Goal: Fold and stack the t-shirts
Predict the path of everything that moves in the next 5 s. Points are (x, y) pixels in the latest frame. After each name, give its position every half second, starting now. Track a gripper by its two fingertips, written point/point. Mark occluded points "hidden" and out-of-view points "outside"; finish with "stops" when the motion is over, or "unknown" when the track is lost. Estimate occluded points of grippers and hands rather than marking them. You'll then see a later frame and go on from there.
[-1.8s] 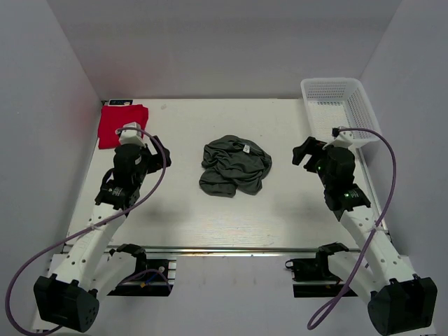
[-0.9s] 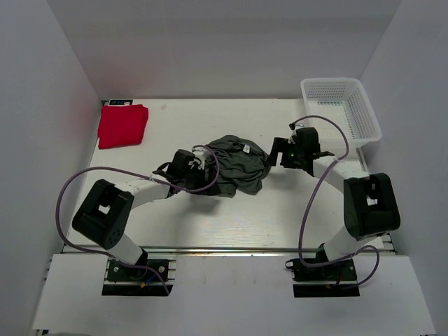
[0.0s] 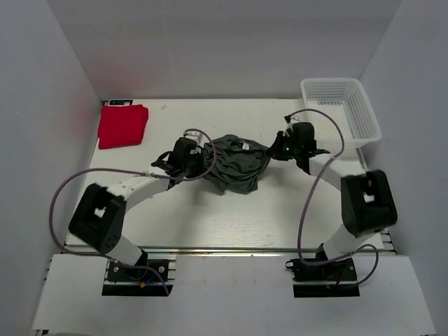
dark green t-shirt: (235, 163) (231, 151) (227, 144) (227, 157) (221, 181) (221, 172) (221, 171) (221, 171) (222, 172) (222, 173) (226, 167)
robot's left gripper: (205, 171)/(205, 171) (165, 131)/(165, 131) (126, 113)/(126, 113) (118, 108)/(118, 108) (172, 134)/(175, 134) (159, 131)/(180, 128) (163, 196)/(183, 191) (167, 218)/(180, 214) (180, 216)/(180, 216) (179, 217)/(179, 217) (180, 214)/(180, 214)
robot's right gripper: (268, 152)/(268, 152) (305, 111)/(305, 111) (347, 95)/(347, 95) (354, 116)/(354, 116) (290, 155)/(291, 155) (280, 144)/(300, 149) (286, 168)/(306, 176) (284, 186)/(303, 194) (280, 193)/(299, 200) (279, 197)/(293, 203) (284, 195)/(284, 195)

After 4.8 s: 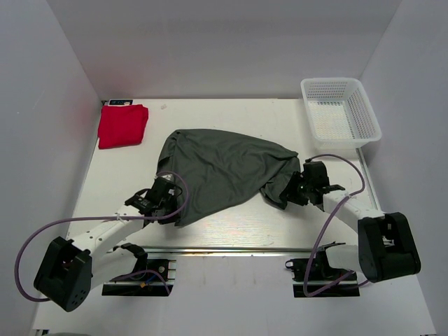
dark green t-shirt: (222, 173) (230, 161) (238, 150) (242, 141) (241, 160) (238, 191) (235, 208) (230, 188) (227, 177) (227, 183) (227, 186)
robot's left gripper: (179, 219)/(179, 219) (184, 192)/(184, 192) (152, 127)/(152, 127) (111, 102)/(111, 102) (68, 116)/(68, 116) (105, 117)/(105, 117) (161, 139)/(161, 139) (166, 130)/(166, 130) (165, 133)/(165, 133) (159, 141)/(159, 141) (144, 164)/(163, 159)
robot's right gripper: (281, 195)/(286, 198) (288, 181)/(288, 181) (326, 121)/(326, 121) (373, 87)/(373, 87) (421, 107)/(421, 107) (383, 115)/(383, 115) (301, 140)/(301, 140) (285, 120)/(285, 120) (285, 123)/(285, 123) (291, 144)/(291, 144) (284, 176)/(293, 178)

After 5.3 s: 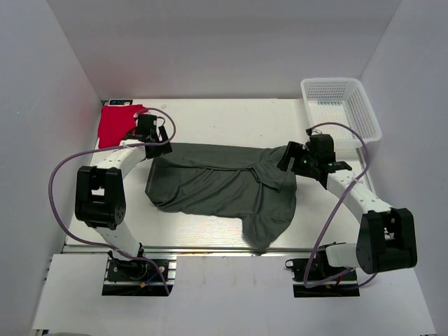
dark green t-shirt: (227, 186) (227, 186) (228, 166) stops
robot's left gripper: (146, 158)/(166, 151) (168, 151)/(186, 146) (167, 139)/(184, 133) (156, 144)/(175, 136) (145, 186)/(165, 177) (151, 189)/(165, 182) (163, 176)/(163, 176) (162, 171)/(180, 165) (159, 170)/(175, 166) (159, 177)/(167, 175) (162, 178)/(162, 178)
robot's right gripper: (278, 165)/(296, 170) (265, 161)/(281, 166) (268, 136)/(283, 143) (265, 136)/(282, 138) (269, 177)/(287, 178) (270, 199)/(287, 200) (270, 199)/(287, 201) (269, 199)/(287, 201) (268, 199)/(285, 201) (267, 199)/(284, 201) (266, 199)/(280, 201)

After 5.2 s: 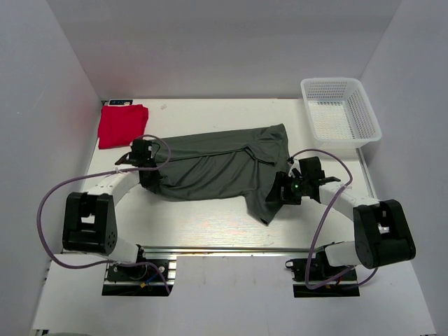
robot's left gripper: (157, 183)/(157, 183) (149, 203)/(156, 199) (149, 190)/(155, 187) (148, 191)/(154, 188) (158, 193)/(158, 193) (154, 200)/(154, 200) (147, 219)/(147, 219) (149, 207)/(156, 201) (151, 206)/(160, 200) (161, 201)/(161, 201) (160, 203)/(160, 203)
robot's right gripper: (266, 199)/(279, 202) (267, 197)/(278, 201) (269, 193)/(281, 197) (274, 190)/(284, 195) (274, 190)/(285, 195) (275, 191)/(285, 195) (276, 191)/(286, 196) (276, 187)/(291, 192) (279, 189)/(296, 193) (280, 192)/(298, 197) (278, 206)/(293, 212)

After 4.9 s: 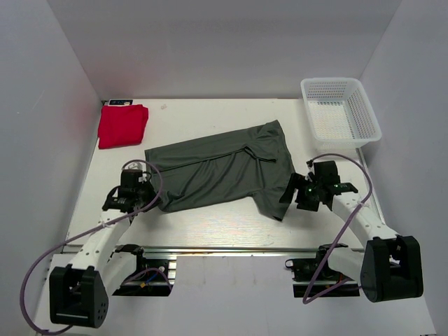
dark green t-shirt: (223, 171) (224, 171) (225, 176) (224, 175) (223, 168) (222, 164) (221, 163) (221, 163) (221, 163) (219, 163) (214, 163)
robot's left gripper: (161, 200)/(161, 200) (157, 206)/(157, 206) (152, 210)/(152, 210) (152, 203)/(152, 203) (148, 183)/(148, 183) (145, 168)/(145, 168) (136, 157)/(152, 142) (164, 160)/(181, 151) (165, 171)/(182, 162) (160, 172)/(177, 164) (157, 175)/(175, 167)
robot's right gripper: (280, 201)/(297, 206) (274, 207)/(283, 211) (287, 214)/(287, 214) (282, 191)/(282, 191) (276, 164)/(276, 164) (273, 143)/(273, 143) (262, 135)/(278, 140) (257, 155)/(273, 160) (250, 153)/(264, 159) (239, 120)/(251, 126) (249, 143)/(265, 147)

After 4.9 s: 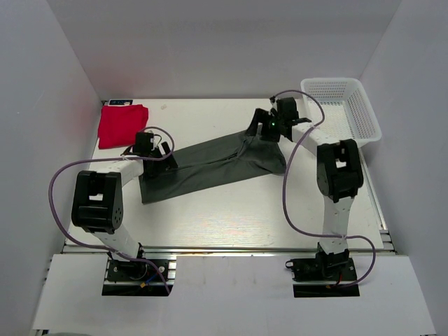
dark green t-shirt: (216, 163) (211, 163) (210, 157) (222, 164) (232, 170) (232, 170) (232, 170) (231, 171) (231, 172) (231, 167) (232, 156)
robot's left gripper: (157, 175)/(175, 166) (160, 158)/(178, 153) (171, 180)/(189, 175) (207, 220)/(224, 220) (188, 211)/(208, 211) (185, 228)/(204, 227) (198, 226)/(206, 226) (201, 228)/(201, 228) (199, 231)/(199, 231) (207, 206)/(207, 206) (211, 170)/(211, 170)
robot's right gripper: (245, 133)/(261, 138) (250, 157)/(265, 161) (244, 126)/(258, 130) (240, 116)/(253, 119) (244, 126)/(261, 126) (250, 215)/(266, 216) (240, 227)/(253, 229) (248, 233)/(248, 233) (251, 237)/(251, 237) (243, 219)/(243, 219) (244, 180)/(244, 180)

